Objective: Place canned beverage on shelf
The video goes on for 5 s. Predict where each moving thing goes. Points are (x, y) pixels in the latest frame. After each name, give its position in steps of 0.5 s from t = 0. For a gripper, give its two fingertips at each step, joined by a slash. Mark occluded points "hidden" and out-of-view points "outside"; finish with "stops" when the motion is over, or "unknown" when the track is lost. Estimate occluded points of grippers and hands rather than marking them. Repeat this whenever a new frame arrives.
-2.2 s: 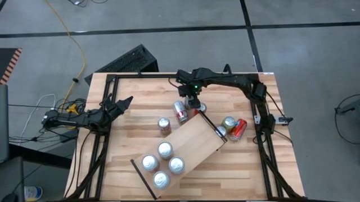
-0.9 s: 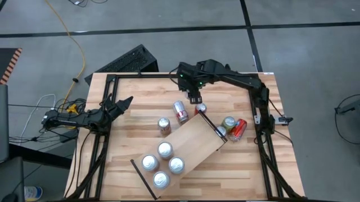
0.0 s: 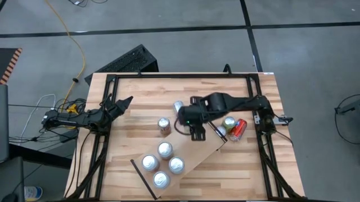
silver beverage can: hidden (191, 149) (190, 153) stops
robot's right gripper: (192, 128)/(191, 116) (195, 146)/(195, 134) (193, 153)/(193, 140) (194, 155)/(192, 143) (193, 154)/(192, 142) (193, 155)/(191, 142) (195, 159)/(192, 146) (195, 159)/(192, 146) (194, 158)/(191, 146) (194, 159)/(190, 145) (192, 161)/(188, 146)

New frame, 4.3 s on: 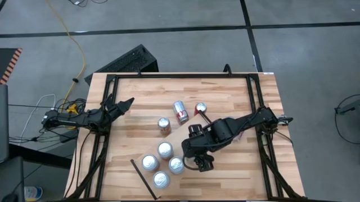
silver beverage can: (191, 156) (191, 155) (191, 154) (191, 154) (191, 145) (192, 144) (192, 146) (191, 151) stops
robot's right gripper: (194, 159)/(191, 145) (193, 161)/(189, 147) (192, 161)/(188, 146) (192, 162)/(187, 145) (199, 146)/(195, 129) (197, 122)/(196, 107) (194, 129)/(191, 115) (197, 140)/(193, 127) (201, 151)/(196, 137) (194, 134)/(191, 120) (197, 142)/(192, 129)

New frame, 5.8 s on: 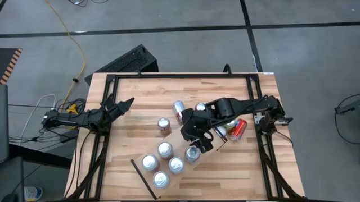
robot's right gripper: (190, 145)/(183, 132) (196, 145)/(190, 132) (208, 150)/(202, 136) (196, 157)/(190, 143) (200, 156)/(195, 141) (189, 136)/(184, 121) (183, 139)/(177, 125) (186, 141)/(179, 129) (182, 138)/(176, 124) (183, 143)/(175, 131) (185, 145)/(178, 133)

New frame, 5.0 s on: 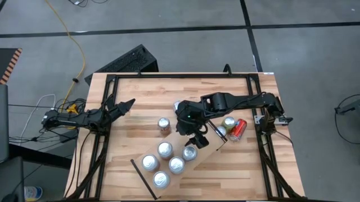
robot's right gripper: (185, 145)/(178, 133) (187, 146)/(180, 134) (185, 139)/(179, 126) (176, 140)/(170, 127) (177, 136)/(176, 134) (189, 126)/(189, 126) (195, 113)/(195, 113) (184, 135)/(184, 135) (179, 139)/(179, 139) (176, 140)/(176, 140) (170, 138)/(170, 138)

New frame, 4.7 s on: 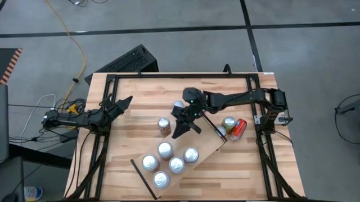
robot's right gripper: (173, 138)/(173, 138) (170, 139)/(170, 139) (171, 142)/(171, 142) (174, 142)/(174, 142) (172, 144)/(172, 144) (172, 145)/(172, 145) (170, 147)/(170, 147) (168, 148)/(168, 148) (169, 144)/(169, 144) (199, 141)/(199, 141) (195, 154)/(195, 154)

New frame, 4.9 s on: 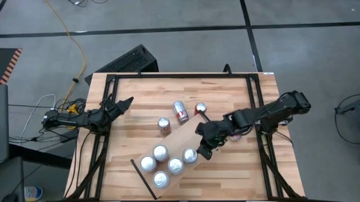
robot's right gripper: (197, 153)/(197, 153) (194, 154)/(194, 154) (192, 154)/(192, 154) (193, 150)/(193, 150) (194, 127)/(194, 127) (196, 101)/(196, 91) (183, 98)/(182, 88) (168, 113)/(161, 105) (166, 122)/(158, 114) (163, 127)/(156, 118) (165, 126)/(158, 119)

